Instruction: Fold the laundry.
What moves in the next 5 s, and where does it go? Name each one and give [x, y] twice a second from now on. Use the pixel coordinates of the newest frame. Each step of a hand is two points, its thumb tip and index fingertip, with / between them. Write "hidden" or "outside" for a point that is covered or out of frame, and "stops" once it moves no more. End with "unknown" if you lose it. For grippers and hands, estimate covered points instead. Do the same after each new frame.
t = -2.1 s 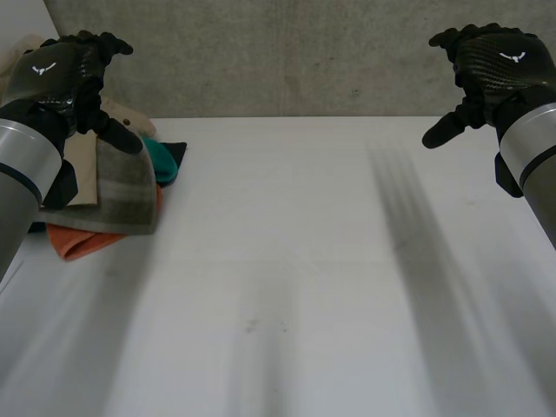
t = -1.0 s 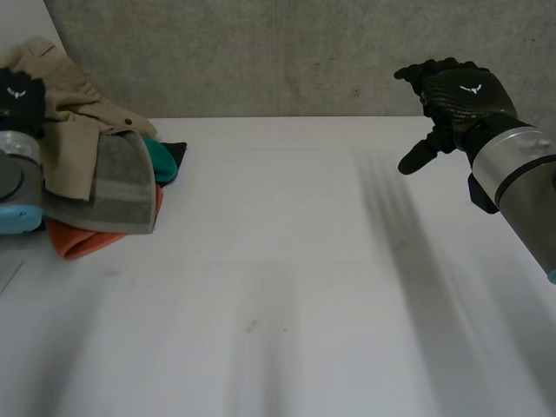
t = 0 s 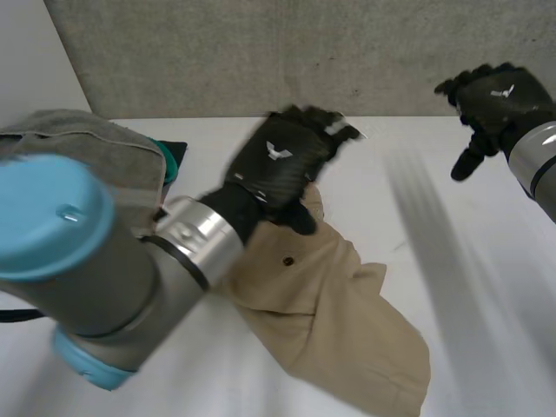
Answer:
khaki shorts: [317, 295] [317, 295] [204, 230] [277, 266] [281, 253] [268, 228] [276, 180] [314, 98] [304, 130] [305, 243] [298, 277]
left robot hand: [311, 230]/[358, 135] [233, 274]/[259, 229] [167, 97]/[177, 52] [313, 233]/[357, 161] [270, 233]/[304, 173] [179, 199]/[193, 160] [124, 178]/[126, 152] outside [211, 135]/[221, 109] [203, 305]/[235, 242] [205, 302]/[238, 242]
right robot hand: [455, 176]/[436, 89] [415, 292]/[387, 209] [410, 284]/[384, 199] [449, 259]/[428, 175] [444, 233]/[424, 166] [427, 207]/[408, 160] [430, 143]/[415, 114] [462, 23]/[457, 8] [415, 139]/[406, 109] [425, 281]/[402, 251] [433, 317]/[405, 285]

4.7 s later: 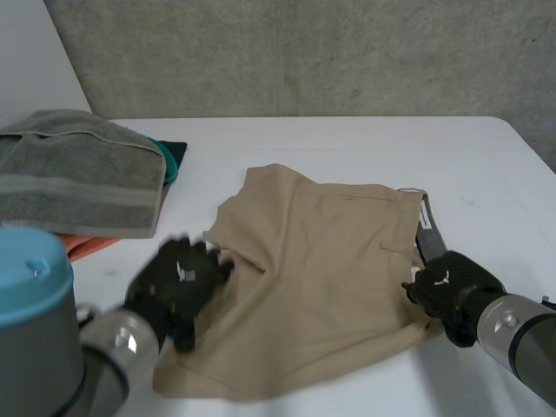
khaki shorts: [300, 278] [296, 277] [288, 271] [287, 269] [293, 268] [306, 287] [328, 279] [342, 240] [337, 245] [345, 254] [320, 258]
left robot hand: [186, 347]/[231, 264] [218, 271]/[243, 227] [210, 244]/[222, 215] [186, 237]/[207, 186] [181, 294]/[200, 247] [184, 378]/[200, 343] [221, 306]/[234, 277] [251, 183]/[262, 149] [231, 196]/[251, 118] [221, 208]/[241, 122] [204, 185]/[218, 89]
right robot hand: [436, 323]/[407, 291] [430, 313]/[404, 280] [426, 309]/[401, 278] [424, 304]/[400, 271] [428, 315]/[404, 282] [447, 352]/[418, 319] [451, 303]/[429, 273] [436, 225]/[424, 190] [454, 280]/[433, 227] [462, 227]/[444, 194] [324, 254]/[265, 195]

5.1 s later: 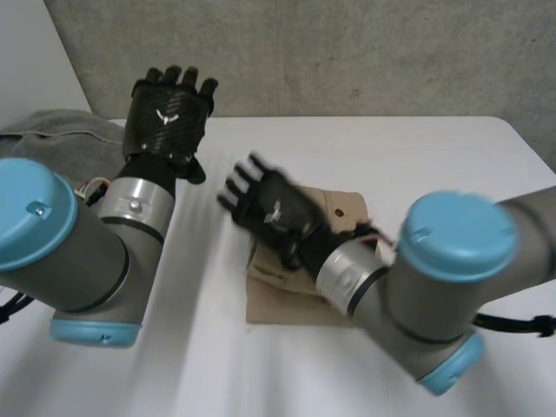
khaki shorts: [313, 259] [313, 263] [313, 264] [313, 264] [339, 252] [405, 220] [471, 189] [498, 178] stops
grey towel: [78, 175] [78, 175] [78, 175] [78, 175] [78, 175] [78, 175] [78, 175] [78, 175] [78, 175] [123, 177] [259, 213]
left robot hand: [201, 180]/[213, 82] [252, 251]/[266, 172] [263, 248]/[287, 171] [291, 237]/[341, 149] [328, 244]/[397, 148] [330, 235]/[401, 137] [333, 227]/[405, 125] [309, 197]/[364, 86] [162, 168]/[185, 101] [130, 143]/[139, 110] [285, 178]/[299, 131]
right robot hand: [289, 264]/[220, 199] [336, 267]/[302, 200] [370, 252]/[349, 180] [370, 274]/[352, 198] [387, 289]/[376, 222] [452, 247]/[450, 200] [517, 205]/[524, 178] [521, 171]/[519, 116] [460, 226]/[429, 151] [435, 274]/[391, 201] [447, 262]/[409, 186]

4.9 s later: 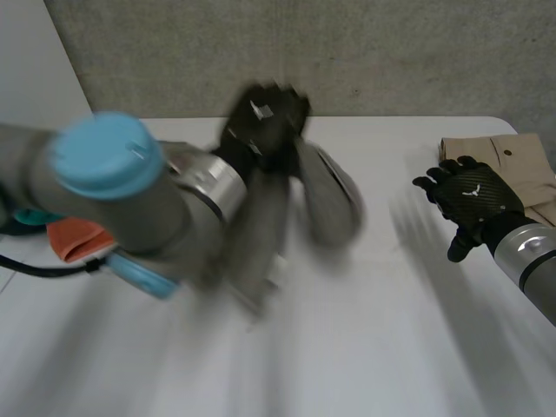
grey towel: [256, 208] [271, 232] [287, 256] [287, 256] [289, 254] [289, 254] [291, 253] [294, 252] [307, 237] [319, 178] [303, 152]
left robot hand: [291, 161]/[304, 117] [260, 245]/[279, 185] [228, 329]/[254, 254] [237, 328]/[260, 259] [245, 275]/[260, 228] [228, 281]/[246, 230] [218, 271]/[237, 221] [222, 235]/[235, 195] [190, 181]/[200, 147] [165, 139]/[171, 109] [161, 172]/[167, 139]
right robot hand: [453, 258]/[414, 182] [424, 280]/[388, 203] [395, 302]/[361, 224] [395, 309]/[362, 231] [395, 314]/[362, 235] [396, 311]/[364, 233] [396, 302]/[370, 238] [393, 282]/[382, 254] [417, 222]/[402, 195] [437, 174]/[417, 148] [393, 248]/[372, 217]

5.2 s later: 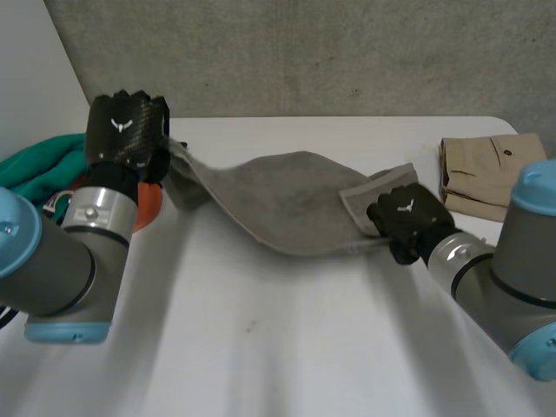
grey towel: [291, 198] [295, 222] [295, 222] [281, 188] [296, 163] [303, 151] [300, 190] [314, 243] [308, 229] [306, 229] [321, 231]
left robot hand: [161, 172]/[167, 139] [156, 178]/[164, 148] [163, 187]/[170, 156] [102, 139]/[104, 105] [75, 78]/[73, 46] [113, 77]/[115, 51] [141, 200]/[150, 168] [133, 253]/[151, 219] [150, 205]/[157, 179] [159, 215]/[170, 146] [164, 231]/[179, 148]
right robot hand: [393, 248]/[372, 217] [413, 227]/[360, 171] [356, 215]/[336, 196] [464, 114]/[448, 87] [543, 58]/[536, 28] [507, 91]/[499, 61] [464, 198]/[448, 169] [494, 244]/[472, 216] [457, 197]/[442, 174] [458, 213]/[439, 165] [497, 251]/[478, 211]

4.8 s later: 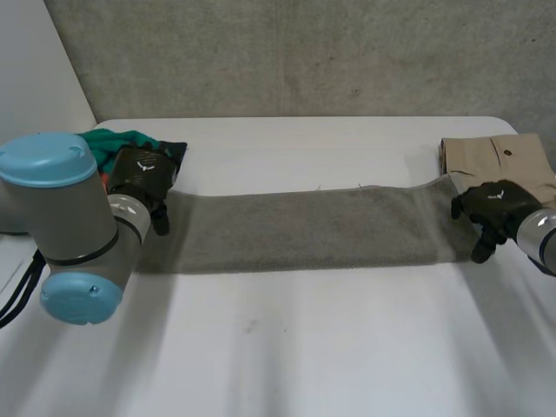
grey towel: [306, 229] [343, 235] [323, 241] [304, 247] [292, 248] [287, 250] [286, 254] [284, 257] [330, 226] [408, 171] [486, 115]
left robot hand: [162, 232]/[176, 149] [167, 230]/[183, 147] [166, 228]/[183, 143] [165, 225]/[182, 139] [174, 228]/[192, 139] [196, 227]/[220, 139] [226, 224]/[257, 138] [256, 221]/[295, 136] [272, 216]/[318, 131] [278, 211]/[330, 123] [285, 205]/[342, 115]
right robot hand: [477, 259]/[454, 211] [526, 238]/[513, 211] [443, 249]/[417, 202] [359, 260]/[320, 192] [304, 255]/[276, 211] [292, 261]/[267, 222] [303, 276]/[272, 222] [314, 291]/[278, 222] [362, 258]/[331, 192] [434, 193]/[416, 142] [505, 129]/[501, 92]

